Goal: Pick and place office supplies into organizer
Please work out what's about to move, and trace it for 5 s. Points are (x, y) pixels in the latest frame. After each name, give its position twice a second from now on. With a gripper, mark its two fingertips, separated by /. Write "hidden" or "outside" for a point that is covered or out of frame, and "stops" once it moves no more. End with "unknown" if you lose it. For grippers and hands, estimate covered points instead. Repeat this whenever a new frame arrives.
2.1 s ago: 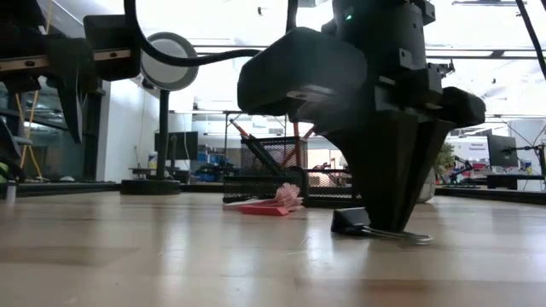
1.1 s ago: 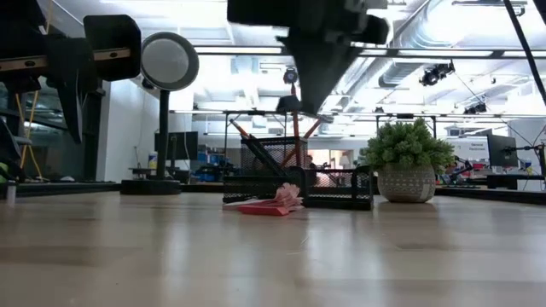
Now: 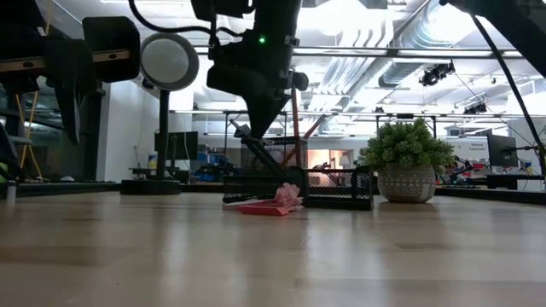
black binder clip: (247, 135) (263, 139) hidden hidden hidden hidden hidden hidden hidden hidden hidden
robot's left gripper: (70, 129)/(15, 142) (66, 135)/(10, 146) (64, 139)/(8, 150) (63, 139)/(8, 150) (64, 138)/(8, 149) (64, 138)/(9, 149) (67, 134)/(11, 145) (64, 138)/(8, 149) (69, 127)/(15, 141) (117, 125)/(79, 142) (175, 105)/(158, 104)
robot's right gripper: (258, 137)/(258, 137) (272, 142)/(272, 142) (270, 142)/(273, 141) (272, 119)/(276, 118) (339, 51)/(341, 54) (469, 96)/(468, 96) (420, 148)/(420, 148) (304, 156)/(307, 156) (288, 158)/(296, 156) (295, 155)/(302, 151) (296, 149)/(302, 143)

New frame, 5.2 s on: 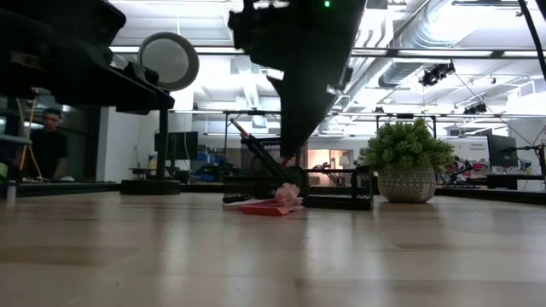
robot's left gripper: (172, 93)/(155, 90) (167, 87)/(147, 82) (161, 80)/(137, 74) stops
robot's right gripper: (286, 155)/(292, 149) (262, 188)/(268, 184) (254, 187)/(262, 186) (258, 215)/(266, 211) (278, 223)/(285, 215) (269, 224)/(278, 219) (260, 225)/(269, 225) (265, 227)/(273, 220) (266, 230)/(274, 216) (271, 227)/(277, 217) (279, 231)/(286, 218)

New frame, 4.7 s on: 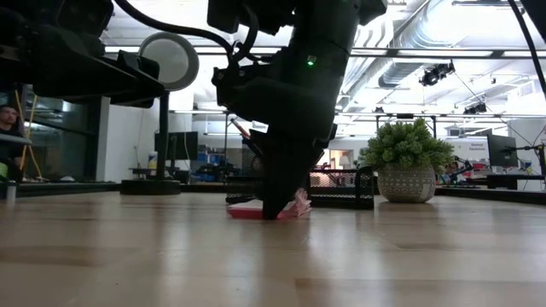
pink eraser: (255, 214) (255, 214) (255, 214) (255, 214) (255, 214) (251, 215) (249, 215) (260, 203) (267, 179) (267, 160) (272, 156)
robot's right gripper: (278, 228)/(284, 219) (279, 232)/(286, 216) (272, 220)/(278, 204) (268, 220)/(270, 202) (256, 216)/(265, 209) (267, 260)/(272, 249) (271, 256)/(272, 254) (271, 193)/(273, 191) (277, 187)/(278, 185) (274, 147)/(276, 144) (280, 155)/(282, 153)

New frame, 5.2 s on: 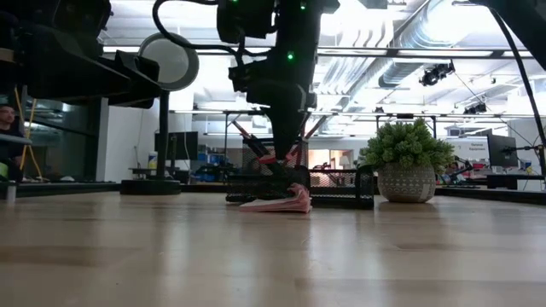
pink eraser: (275, 159) (274, 189) stops
robot's left gripper: (155, 80)/(129, 75) (157, 79)/(130, 74) (157, 79)/(130, 75) (155, 83)/(129, 80) (155, 85)/(128, 81) (154, 87)/(128, 84) stops
robot's right gripper: (281, 157)/(283, 155) (279, 158)/(283, 155) (279, 159)/(284, 153) (282, 153)/(285, 149) (332, 132)/(338, 126) (400, 162)/(398, 148) (395, 181)/(396, 172) (396, 166)/(404, 156) (412, 125)/(422, 119) (305, 134)/(322, 147) (295, 169)/(312, 180)

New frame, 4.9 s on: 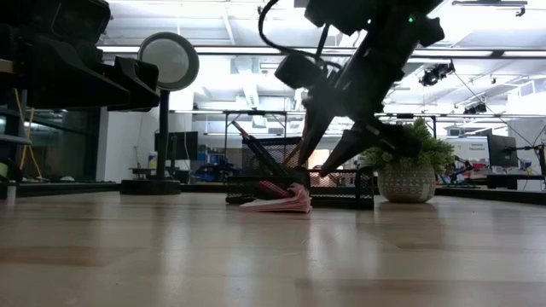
pink sticky note pad: (280, 202) (279, 203) (277, 205) (280, 194) (300, 143) (318, 104) (332, 119) (331, 123) (331, 128) (330, 133) (331, 145)
robot's left gripper: (154, 90)/(128, 88) (154, 91)/(128, 88) (154, 90)/(128, 88) (154, 91)/(128, 88) (154, 91)/(127, 89) (154, 92)/(127, 90) (158, 93)/(133, 92) (170, 110)/(165, 113) (162, 102)/(162, 105) stops
robot's right gripper: (299, 164)/(316, 174) (287, 183)/(304, 194) (295, 197)/(303, 201) (300, 203)/(300, 203) (295, 169)/(295, 169) (333, 84)/(333, 84) (341, 98)/(341, 98) (341, 99)/(341, 99) (332, 104)/(332, 104) (331, 113)/(331, 113) (331, 132)/(331, 132)

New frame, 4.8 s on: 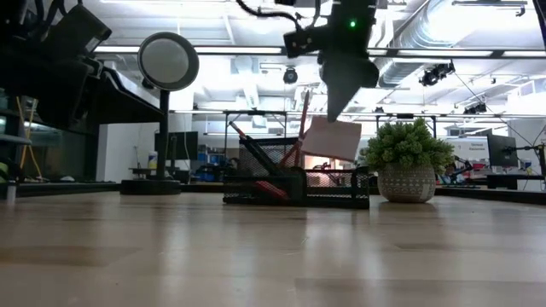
pink sticky note pad: (331, 139) (332, 154) (328, 155) (329, 165) (329, 176) (329, 186) (329, 186) (329, 189) stops
robot's right gripper: (330, 119)/(330, 119) (331, 134)/(331, 133) (327, 134)/(327, 134) (329, 135)/(329, 135) (333, 139)/(333, 139) (333, 141)/(333, 138) (367, 134)/(364, 130) (512, 120)/(509, 116) outside outside outside

